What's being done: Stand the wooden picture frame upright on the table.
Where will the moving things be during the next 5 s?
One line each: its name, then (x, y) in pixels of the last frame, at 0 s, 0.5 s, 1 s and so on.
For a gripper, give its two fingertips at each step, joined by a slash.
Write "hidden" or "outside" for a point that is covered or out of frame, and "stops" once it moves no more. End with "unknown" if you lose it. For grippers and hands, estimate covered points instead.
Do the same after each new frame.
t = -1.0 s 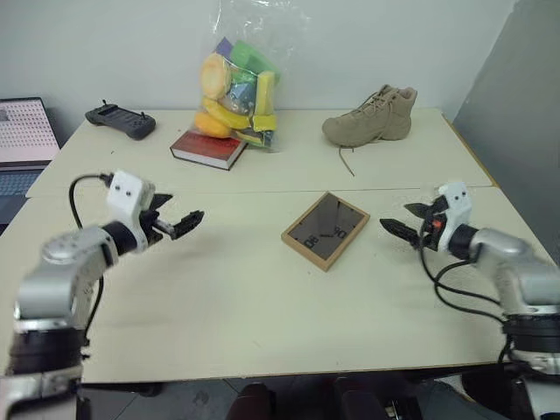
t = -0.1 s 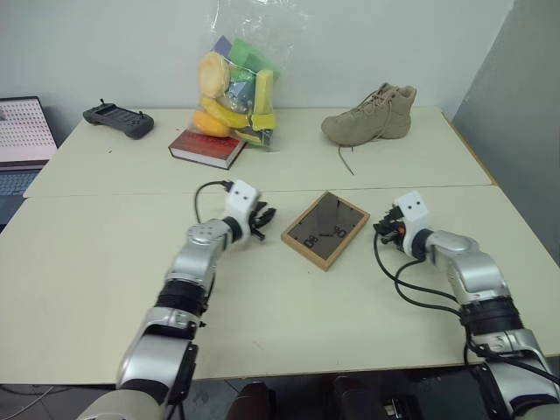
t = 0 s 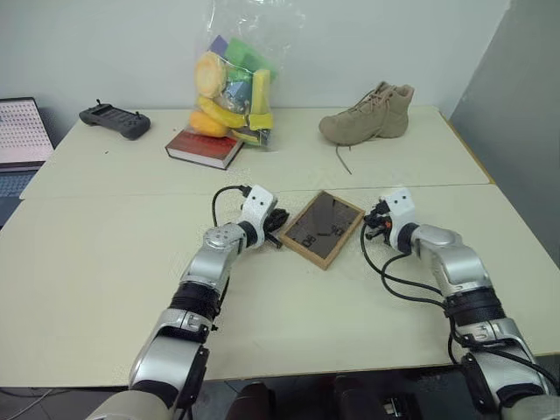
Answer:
wooden picture frame: (325, 231) (298, 245) (279, 266) (277, 272) (280, 272) (274, 276) (276, 273) (288, 206) (290, 201) (296, 215) (295, 228)
left gripper: (289, 213)/(285, 211) (284, 253)/(281, 251) (265, 294)/(263, 291) (242, 314)/(239, 310) (267, 302)/(263, 305) (285, 288)/(290, 297) (275, 293)/(272, 302) (279, 239)/(276, 246) (278, 233)/(275, 239) (281, 244)/(278, 250) (279, 251)/(276, 256)
right gripper: (364, 219)/(367, 216) (331, 237)/(333, 235) (314, 259)/(315, 256) (327, 249)/(328, 247) (311, 257)/(312, 255) (302, 267)/(304, 264) (305, 260)/(307, 257) (301, 191)/(305, 176) (282, 205)/(295, 172) (317, 234)/(324, 197) (348, 212)/(352, 176)

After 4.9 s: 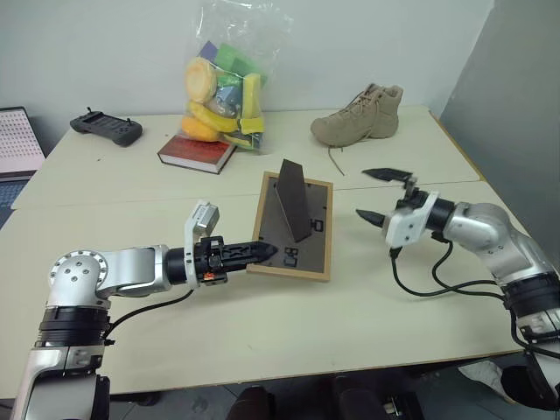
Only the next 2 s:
wooden picture frame: (293, 227) (301, 231) (301, 223) (294, 188) (290, 183)
left gripper: (278, 249)/(275, 255) (284, 255)/(280, 260) (271, 232)/(268, 239) (260, 238)/(240, 230) (255, 250)/(221, 233)
right gripper: (356, 211)/(361, 171) (318, 215)/(313, 192) (320, 213)/(316, 193) (300, 201)/(304, 192) (288, 207)/(297, 204)

